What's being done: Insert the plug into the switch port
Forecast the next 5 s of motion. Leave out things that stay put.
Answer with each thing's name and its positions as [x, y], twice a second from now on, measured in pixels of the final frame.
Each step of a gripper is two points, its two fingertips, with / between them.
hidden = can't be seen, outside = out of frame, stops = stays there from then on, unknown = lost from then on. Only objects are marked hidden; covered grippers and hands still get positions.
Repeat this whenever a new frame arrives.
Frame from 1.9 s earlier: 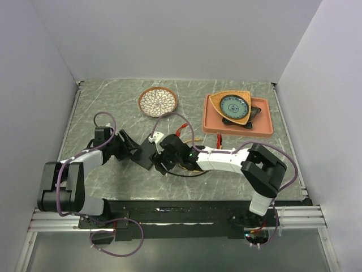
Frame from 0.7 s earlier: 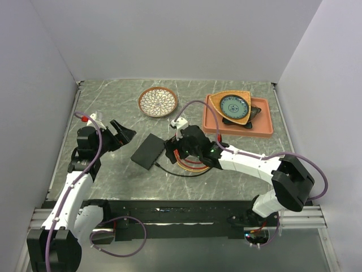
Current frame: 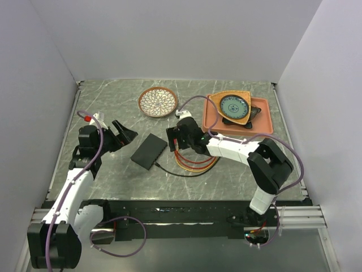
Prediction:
red network cable: [196, 151] [196, 151] [196, 151] [197, 150] [197, 150] [197, 150] [197, 150] [195, 146] [205, 130] [213, 137] [202, 157]
robot's left gripper: [123, 140]/[136, 133] [125, 141]/[138, 134] [126, 141]/[138, 134] [127, 142]/[138, 135] [127, 143]/[139, 136] [127, 144]/[139, 137] [127, 144]/[139, 137] [127, 144]/[139, 137] [128, 144]/[140, 137] [128, 144]/[140, 137] [131, 145]/[141, 138]
robot's right gripper: [171, 144]/[187, 140] [182, 138]/[194, 139] [182, 141]/[190, 142] [185, 139]/[185, 139] [186, 133]/[186, 133] [176, 140]/[183, 139] [170, 145]/[177, 144] [175, 143]/[175, 143] [189, 117]/[189, 117] [199, 126]/[199, 126] [179, 175]/[179, 175]

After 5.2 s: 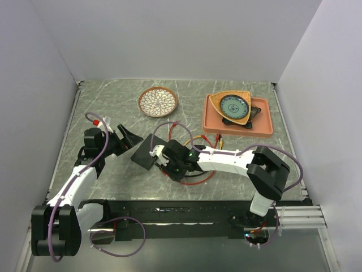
red network cable: [196, 167] [196, 168] [196, 167] [194, 164] [194, 160] [193, 155] [193, 153] stops
robot's left gripper: [131, 145]/[142, 138] [131, 146]/[142, 139] [131, 147]/[142, 140] [131, 147]/[142, 140] [132, 145]/[142, 139] [151, 149]/[159, 144] [164, 150]/[169, 147] [171, 147]/[171, 147] stops
robot's right gripper: [173, 179]/[175, 175] [168, 179]/[174, 169] [169, 181]/[171, 178] [169, 177]/[169, 177] [170, 167]/[170, 167] [175, 159]/[175, 159] [174, 157]/[174, 157] [176, 157]/[176, 157] [173, 156]/[180, 149] [170, 155]/[176, 149] [174, 155]/[177, 153]

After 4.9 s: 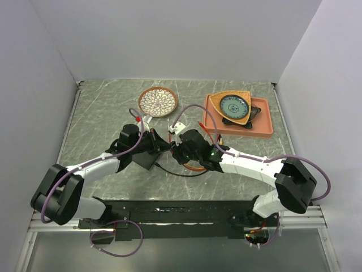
robot's left gripper: [173, 147]/[173, 147] [173, 146]/[173, 146] [162, 138]/[169, 136] [140, 134]/[149, 129] [135, 139]/[143, 134] [140, 145]/[146, 142] stops
robot's right gripper: [173, 155]/[177, 152] [175, 154]/[175, 154] [178, 154]/[178, 154] [179, 159]/[179, 159] [173, 160]/[173, 160] [170, 163]/[170, 163] [169, 166]/[169, 166] [168, 165]/[168, 165] [165, 163]/[165, 163] [164, 162]/[164, 162] [163, 162]/[163, 162]

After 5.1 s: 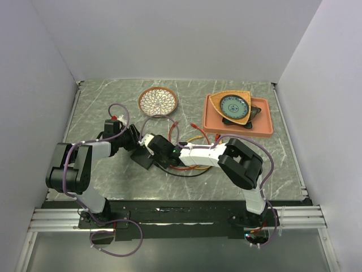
robot's left gripper: [142, 145]/[148, 142] [142, 145]/[148, 142] [142, 145]/[148, 142] [141, 146]/[147, 143] [142, 147]/[147, 145] [144, 147]/[148, 145] [144, 148]/[149, 146] [140, 149]/[149, 145] [133, 152]/[142, 146] stops
robot's right gripper: [162, 162]/[162, 162] [162, 162]/[162, 162] [162, 162]/[162, 162] [161, 163]/[161, 163] [161, 164]/[161, 164] [162, 165]/[162, 165] [162, 165]/[162, 165] [161, 165]/[162, 163] [158, 161]/[163, 153] [161, 169]/[166, 162] [160, 169]/[163, 164]

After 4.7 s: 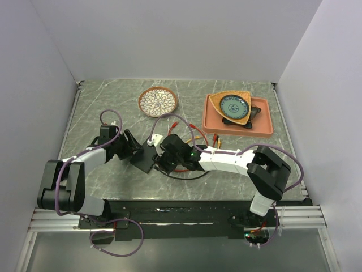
red network cable: [190, 145] [190, 145] [190, 145] [190, 145] [191, 146] [193, 146] [195, 138] [206, 122] [209, 147] [206, 164] [205, 170]
robot's left gripper: [132, 153]/[142, 147] [133, 153]/[142, 147] [133, 153]/[143, 147] [130, 146]/[143, 140] [131, 143]/[143, 138] [131, 143]/[143, 137] [131, 143]/[143, 138] [132, 144]/[144, 138] [133, 144]/[145, 139] stops
robot's right gripper: [160, 169]/[164, 162] [160, 169]/[163, 164] [163, 157]/[167, 153] [173, 149]/[178, 146] [174, 155]/[179, 152] [175, 154]/[175, 154] [176, 137]/[176, 137] [197, 128]/[197, 128] [200, 147]/[200, 147] [192, 175]/[198, 168] [175, 161]/[190, 151]

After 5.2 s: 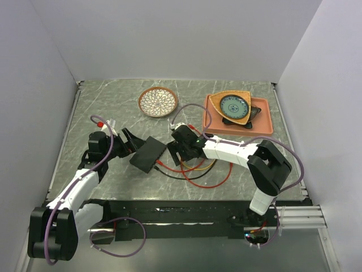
red network cable: [205, 170] [205, 167] [205, 164] [205, 164] [205, 158] [207, 159] [206, 159] [197, 159] stops
yellow network cable: [200, 153] [200, 153] [200, 153] [199, 153] [196, 152] [193, 150] stops
robot's left gripper: [134, 147]/[145, 141] [134, 148]/[145, 142] [134, 148]/[146, 142] [134, 148]/[146, 143] [135, 149]/[146, 143] [138, 148]/[148, 142] [149, 150]/[159, 145] [157, 146]/[166, 143] [158, 146]/[167, 144] [164, 146]/[169, 145] [169, 145]/[169, 145]
robot's right gripper: [177, 161]/[191, 153] [183, 157]/[183, 156] [182, 155]/[185, 154] [181, 156]/[185, 155] [182, 155]/[182, 155] [190, 157]/[190, 157] [185, 159]/[185, 159] [180, 160]/[180, 160] [179, 161]/[179, 161] stops

